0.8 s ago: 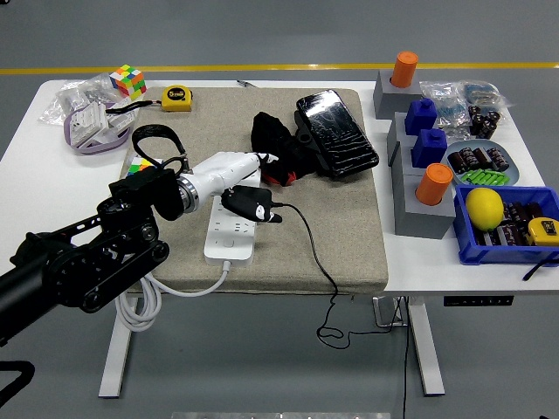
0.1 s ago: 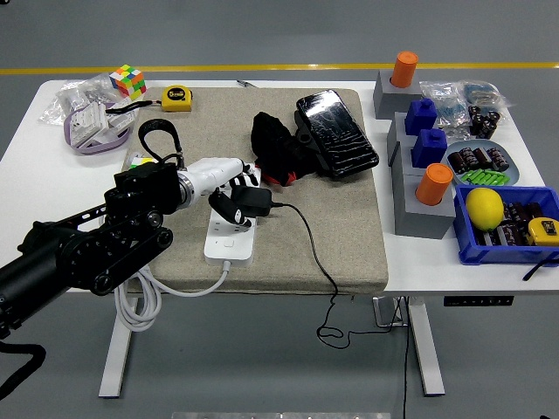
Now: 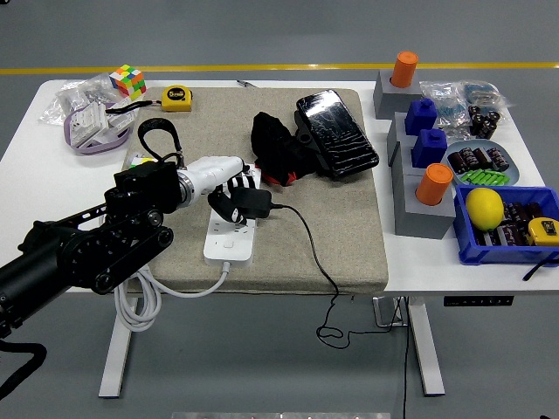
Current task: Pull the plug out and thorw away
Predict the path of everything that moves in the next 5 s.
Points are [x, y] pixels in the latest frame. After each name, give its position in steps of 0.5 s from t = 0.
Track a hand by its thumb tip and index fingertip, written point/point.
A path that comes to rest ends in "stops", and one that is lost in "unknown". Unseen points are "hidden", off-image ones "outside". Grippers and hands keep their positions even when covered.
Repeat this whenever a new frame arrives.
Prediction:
black power adapter plug: [252, 203] [266, 196] [292, 209] [318, 222] [336, 234] [341, 238] stops
white and black robot hand: [245, 223]/[253, 184] [258, 212]/[268, 178] [283, 225]/[293, 190] [308, 232]/[318, 188] [320, 218]/[328, 141] [278, 222]/[279, 151] [224, 261]/[240, 223] [219, 257]/[233, 246] [220, 258]/[234, 246] [222, 258]/[236, 247] [224, 210]/[234, 189]

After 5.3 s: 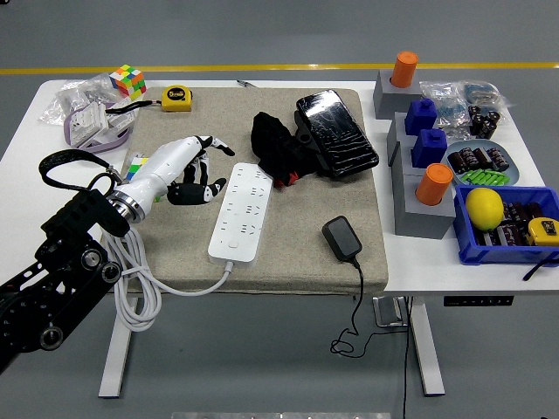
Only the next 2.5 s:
white and black robot hand: [224, 181]/[233, 155] [241, 195]/[223, 133] [235, 196]/[217, 136] [231, 201]/[212, 142] stops

